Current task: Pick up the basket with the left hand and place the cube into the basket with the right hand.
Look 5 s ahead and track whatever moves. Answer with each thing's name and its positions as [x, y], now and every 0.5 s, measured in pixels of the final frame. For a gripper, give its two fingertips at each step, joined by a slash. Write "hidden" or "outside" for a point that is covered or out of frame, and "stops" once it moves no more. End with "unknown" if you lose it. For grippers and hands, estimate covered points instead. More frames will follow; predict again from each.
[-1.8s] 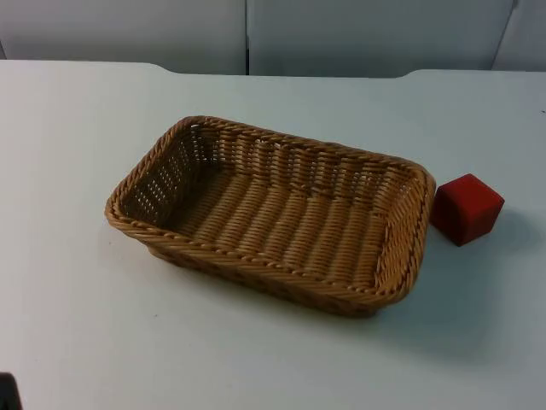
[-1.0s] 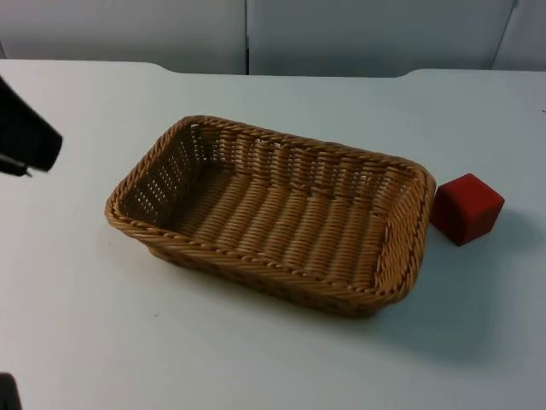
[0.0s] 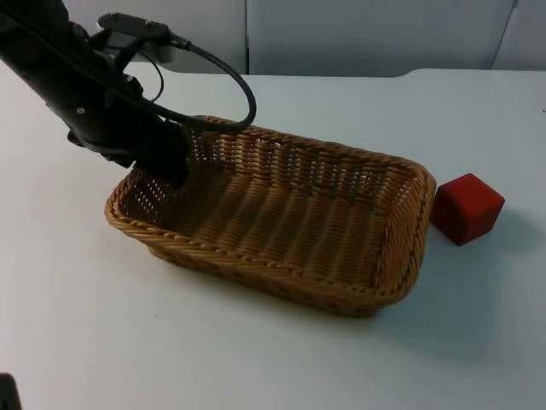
brown wicker basket: [275, 217] [263, 218] [235, 178] [216, 133] [222, 114] [227, 118] [225, 118] [213, 128] [186, 155] [174, 165] [172, 165]
robot's left gripper: [139, 166]/[180, 182] [147, 192]/[157, 194] [100, 115]/[110, 116] [89, 91]/[99, 91] [98, 100]/[108, 96] [94, 103]/[104, 100] [94, 102]/[103, 99] [93, 101]/[102, 98] [83, 75]/[90, 80] [83, 64]/[89, 70] [83, 64]/[89, 70]

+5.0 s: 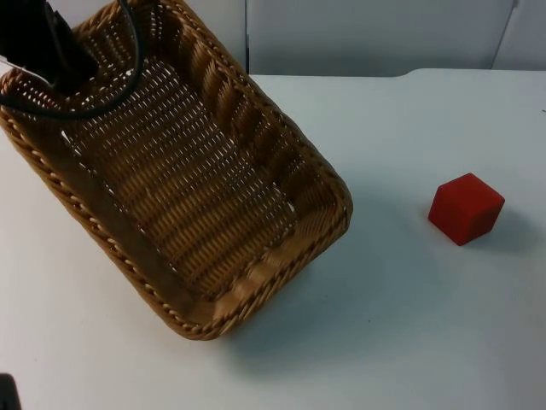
brown wicker basket: [172, 165] [233, 109] [278, 82] [270, 120] [261, 143] [264, 145] [265, 146] [267, 147] [269, 147] stops
red cube: [467, 209] [467, 209] [467, 209] [467, 209] [467, 209] [467, 209] [410, 135] [352, 61] [311, 40] [292, 98] [281, 132]
robot's left gripper: [83, 64]/[89, 70] [107, 54]/[115, 54] [135, 60]/[143, 57] [137, 99]/[145, 96] [134, 120]/[142, 117] [136, 121]/[144, 118] [137, 121]/[144, 119] [139, 123]/[146, 120] stops
robot's right gripper: outside outside outside outside [511, 171]/outside [475, 217]/[511, 196] [465, 222]/[489, 209] [450, 9]/[478, 8] [271, 96]/[292, 88] [283, 118]/[317, 102] outside

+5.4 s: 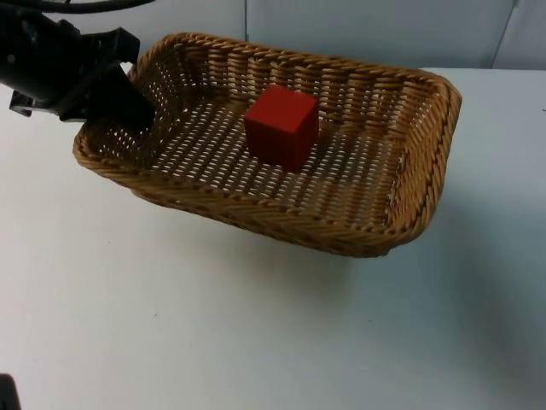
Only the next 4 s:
brown wicker basket: [274, 143] [267, 153] [254, 176] [248, 178] [243, 179] stops
red cube: [282, 128] [275, 139] [264, 164] [258, 165] [252, 166] stops
robot's left gripper: [144, 121]/[152, 118] [151, 117]/[159, 114] [140, 162]/[148, 159] [126, 149]/[143, 145] [110, 85]/[145, 83] outside stops

